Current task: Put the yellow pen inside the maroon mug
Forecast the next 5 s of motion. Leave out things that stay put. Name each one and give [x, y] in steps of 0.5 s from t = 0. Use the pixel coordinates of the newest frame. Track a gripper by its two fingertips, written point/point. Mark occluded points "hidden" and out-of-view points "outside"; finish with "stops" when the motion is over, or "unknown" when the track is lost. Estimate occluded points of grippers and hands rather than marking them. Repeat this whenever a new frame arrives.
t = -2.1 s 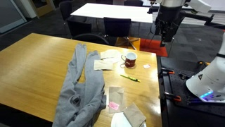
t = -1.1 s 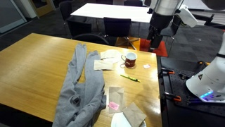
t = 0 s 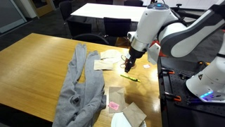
yellow pen: [130, 78] [130, 78] [130, 78] [130, 78] [130, 78] [130, 78] [129, 77] [126, 75] [123, 66] [122, 61] [120, 55]
gripper: [131, 62]/[126, 71] [128, 65]/[123, 74] [129, 68]/[123, 76] [129, 70]/[124, 78] [130, 71]/[125, 80] [129, 74]/[126, 80] [127, 77]/[126, 79] [123, 73]/[122, 74] [119, 64]/[118, 66] [117, 57]/[116, 59] [116, 55]/[115, 56]

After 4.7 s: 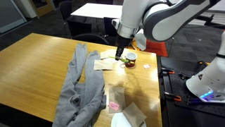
yellow pen: [122, 60] [119, 52] [120, 47] [121, 42] [124, 38] [131, 37] [132, 39] [133, 42] [132, 46] [131, 49] hidden
gripper: [117, 58]/[117, 59] [115, 51]/[114, 52] [114, 39]/[112, 40] [115, 34]/[114, 35] [123, 33]/[121, 33] [132, 32]/[130, 32] [133, 35]/[131, 35] [135, 38]/[133, 38] [135, 41]/[133, 41] [132, 44]/[131, 44] [132, 47]/[130, 47]

